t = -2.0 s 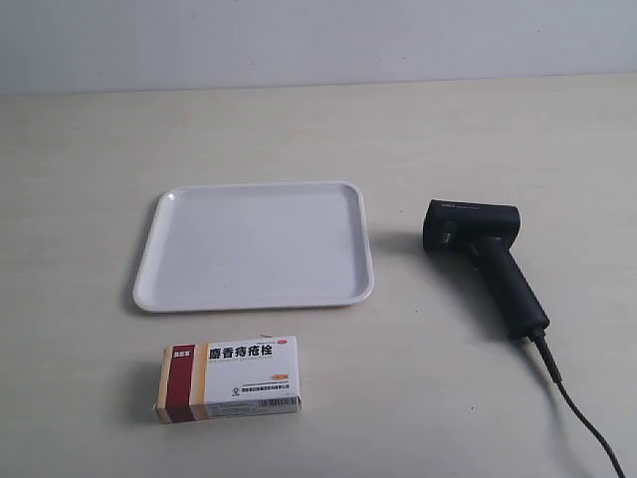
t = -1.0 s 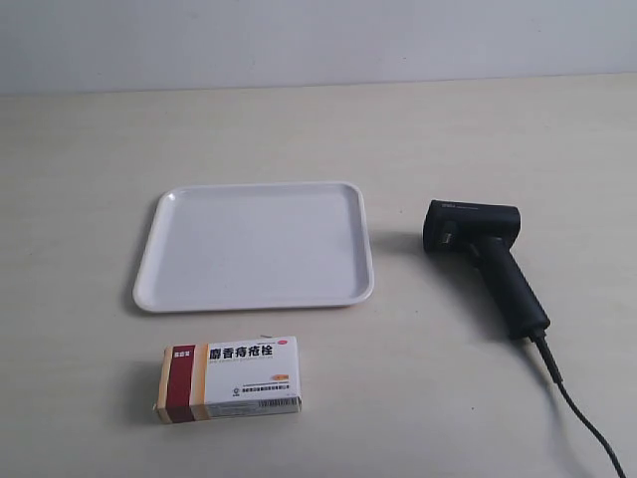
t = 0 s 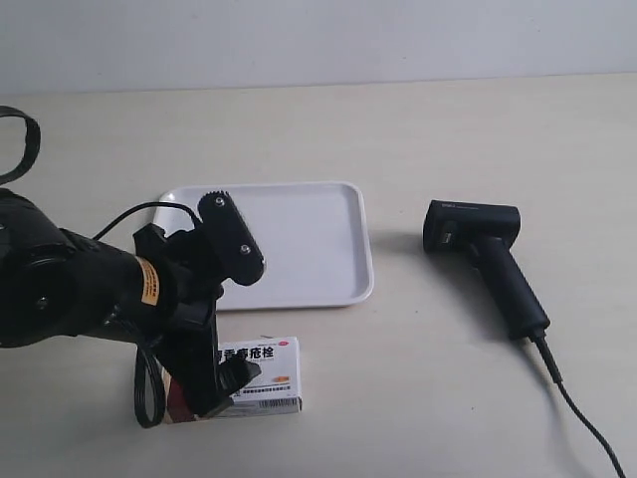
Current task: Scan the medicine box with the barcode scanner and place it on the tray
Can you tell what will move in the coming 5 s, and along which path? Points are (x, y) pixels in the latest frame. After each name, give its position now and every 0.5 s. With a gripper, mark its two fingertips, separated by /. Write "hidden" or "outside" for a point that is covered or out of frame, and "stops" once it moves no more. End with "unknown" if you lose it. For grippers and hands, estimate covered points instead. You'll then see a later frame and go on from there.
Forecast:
white and red medicine box: (229, 379) (231, 379) (242, 339) (269, 238) (221, 239) (222, 223) (224, 219) (202, 206) (210, 215) (219, 221) (212, 220)
black corded barcode scanner: (489, 259) (489, 259) (489, 259) (489, 259) (489, 259) (489, 259) (489, 260) (479, 222) (484, 202) (490, 194) (489, 185)
robot's left gripper: (214, 287)/(252, 379) (238, 285)/(268, 392) (239, 340)/(260, 425) (272, 213)/(295, 277) (222, 210)/(239, 263) (236, 190)/(254, 241) (236, 188)/(255, 240) (226, 181)/(246, 231) (211, 178)/(231, 227) (233, 193)/(250, 245) (235, 188)/(253, 240)
robot's right gripper: outside outside outside outside (611, 269)/outside (487, 260)/(545, 271) (451, 248)/(512, 246) (459, 220)/(498, 213) (465, 216)/(502, 201) (463, 204)/(499, 187) (454, 191)/(490, 170)

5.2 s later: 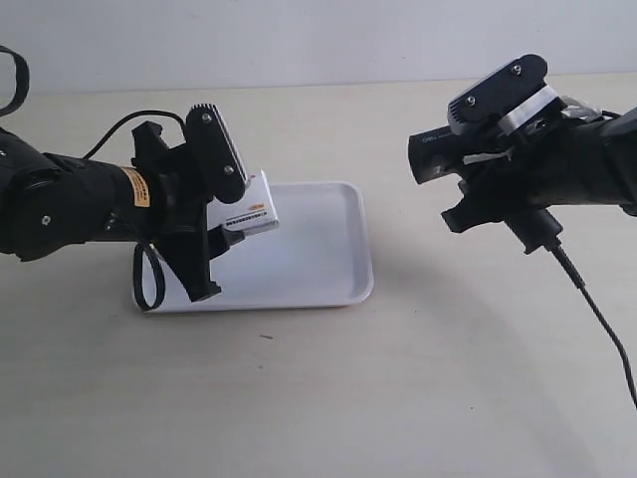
white and red medicine box: (208, 219) (251, 223) (249, 226) (231, 224) (238, 222) (242, 246) (243, 248) stops
black corded barcode scanner: (488, 181) (467, 213) (475, 239) (484, 242) (498, 239) (480, 246) (477, 247) stops
robot's left gripper: (222, 189)/(241, 239) (275, 198)/(283, 255) (282, 215)/(285, 271) (254, 202)/(259, 255) (256, 197)/(267, 249) (258, 222)/(270, 270) (250, 191)/(273, 273) (129, 52)/(137, 57) outside outside outside
robot's right gripper: (462, 189)/(500, 165) (441, 217)/(479, 201) (450, 252)/(489, 241) (457, 248)/(496, 235) (477, 244)/(519, 234) (458, 256)/(497, 247) (433, 259)/(506, 246) (558, 91)/(601, 85) outside stops

